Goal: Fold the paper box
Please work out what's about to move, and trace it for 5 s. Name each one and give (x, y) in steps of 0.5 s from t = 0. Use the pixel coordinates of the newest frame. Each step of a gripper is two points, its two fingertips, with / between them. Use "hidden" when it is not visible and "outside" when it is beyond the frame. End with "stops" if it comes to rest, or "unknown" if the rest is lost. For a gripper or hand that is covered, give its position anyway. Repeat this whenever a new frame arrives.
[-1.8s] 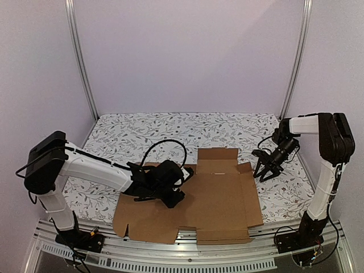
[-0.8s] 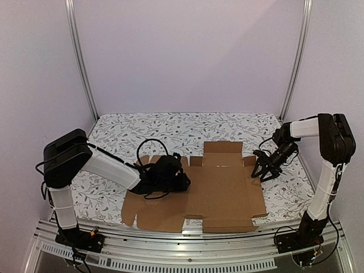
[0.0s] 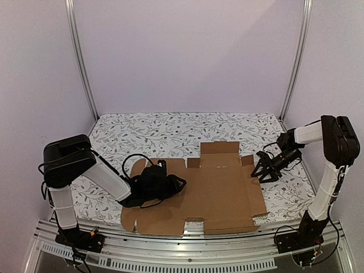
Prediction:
brown cardboard box: (195, 192) (195, 191) (195, 189) (194, 189) (205, 184) (222, 181) (228, 197) (227, 196) (225, 195) (224, 190) (220, 181)
robot's left gripper: (181, 186)/(185, 183) (180, 185)/(185, 182) (179, 186)/(184, 183) (177, 187)/(181, 184) (172, 180)/(181, 179) (145, 166)/(157, 170) (162, 146)/(176, 152) (177, 154)/(184, 157) (181, 157)/(182, 157) (181, 155)/(181, 155) (154, 151)/(165, 157)
robot's right gripper: (253, 176)/(260, 182) (248, 175)/(251, 179) (253, 171)/(253, 172) (247, 175)/(247, 176) (251, 142)/(251, 142) (243, 128)/(243, 128) (236, 139)/(236, 139) (236, 137)/(236, 137) (237, 139)/(238, 136) (238, 136)/(238, 135) (231, 130)/(232, 129)

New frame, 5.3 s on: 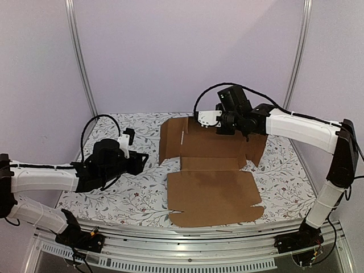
brown cardboard box: (212, 170) (210, 175) (212, 177) (213, 178) (213, 178) (213, 177) (213, 177) (212, 177) (210, 178) (206, 181) (203, 181)
robot's left gripper: (136, 153)/(148, 156) (152, 151)/(163, 154) (162, 154)/(171, 159) (171, 162)/(179, 170) (172, 155)/(182, 162) (170, 159)/(181, 167) (167, 157)/(177, 163) (171, 154)/(182, 161) (174, 150)/(182, 154) (175, 146)/(183, 150) (165, 147)/(176, 151)
robot's right gripper: (216, 118)/(216, 118) (204, 127)/(204, 126) (203, 135)/(203, 135) (205, 135)/(205, 135) (205, 136)/(205, 136) (206, 136)/(206, 136) (206, 135)/(206, 135) (206, 136)/(206, 136) stops

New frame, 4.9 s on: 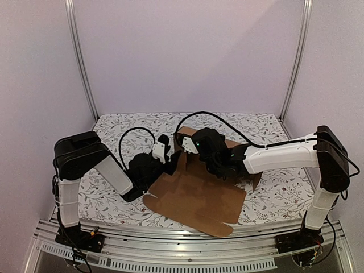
brown cardboard box: (203, 181) (203, 181) (202, 182) (203, 184) (204, 185) (204, 184) (203, 184) (196, 186) (200, 183) (203, 183) (206, 181)
robot's left gripper: (170, 147)/(180, 151) (169, 138)/(179, 142) (174, 141)/(182, 146) (171, 149)/(179, 154) (170, 153)/(178, 160) (172, 151)/(179, 156) (170, 152)/(176, 154) (167, 151)/(171, 152) (170, 145)/(173, 146) (175, 145)/(178, 147) (186, 139)/(189, 140)
robot's right gripper: (208, 138)/(208, 138) (208, 138)/(208, 138) (207, 138)/(208, 138) (207, 140)/(208, 140) (203, 142)/(203, 142) (201, 142)/(201, 142) (200, 142)/(200, 142) (194, 149)/(194, 147) (198, 168)/(199, 146) (234, 119)/(241, 105) (214, 147)/(220, 142)

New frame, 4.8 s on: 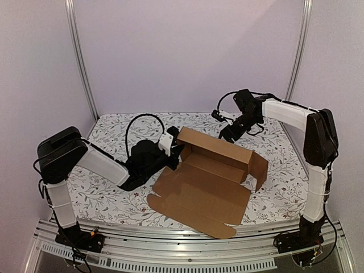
brown cardboard box: (207, 182) (203, 179) (195, 179) (197, 181) (198, 184) (197, 192) (196, 198) (197, 200) (196, 200) (196, 199) (200, 198)
robot's left gripper: (181, 144)/(184, 146) (189, 135)/(191, 136) (194, 137)/(197, 139) (198, 138)/(200, 139) (197, 142)/(198, 142) (191, 150)/(192, 150) (184, 154)/(185, 155) (184, 156)/(185, 157) (182, 159)/(188, 163) (188, 157)/(189, 157) (188, 156)/(188, 156)
robot's right gripper: (218, 144)/(225, 138) (212, 152)/(218, 149) (212, 155)/(218, 153) (213, 155)/(220, 155) (212, 159)/(219, 161) (216, 156)/(223, 157) (222, 140)/(228, 140) (211, 156)/(217, 154) (210, 158)/(214, 158) (208, 157)/(212, 158) (205, 153)/(209, 153)

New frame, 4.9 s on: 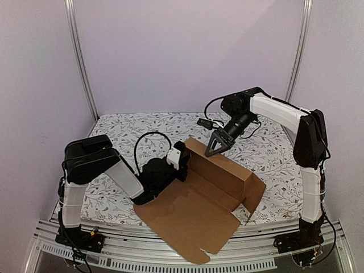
robot's left gripper: (188, 156)/(189, 156) (187, 158)/(188, 159) (188, 159)/(189, 159) (187, 159)/(189, 160) (186, 159)/(189, 160) (181, 161)/(188, 165) (179, 161)/(186, 166) (182, 159)/(187, 163) (180, 161)/(185, 165) stops
robot's right gripper: (206, 156)/(210, 156) (197, 145)/(204, 145) (188, 148)/(197, 151) (184, 147)/(193, 153) (185, 148)/(194, 152) (186, 148)/(195, 151) (186, 148)/(195, 150) (183, 147)/(194, 152) (181, 146)/(192, 152) (180, 139)/(190, 141) (185, 126)/(186, 126)

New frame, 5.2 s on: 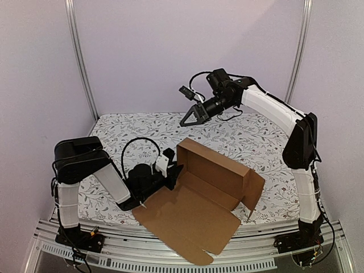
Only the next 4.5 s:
brown cardboard box: (198, 199) (198, 200) (197, 201) (198, 198) (198, 196) (201, 194) (206, 192) (201, 192) (202, 195) (202, 196)
robot's left gripper: (178, 162)/(182, 165) (177, 161)/(181, 164) (176, 161)/(181, 164) (182, 150)/(187, 153) (185, 150)/(189, 153) (186, 152)/(187, 152) (189, 150)/(190, 151) (179, 150)/(181, 151) (167, 157)/(180, 167) (197, 122)/(208, 139)
robot's right gripper: (181, 125)/(181, 125) (174, 141)/(174, 141) (174, 148)/(174, 148) (177, 138)/(179, 139) (210, 113)/(213, 115) (233, 139)/(239, 137) (221, 141)/(227, 140) (242, 130)/(248, 132) (264, 154)/(271, 152) (269, 175)/(275, 166)

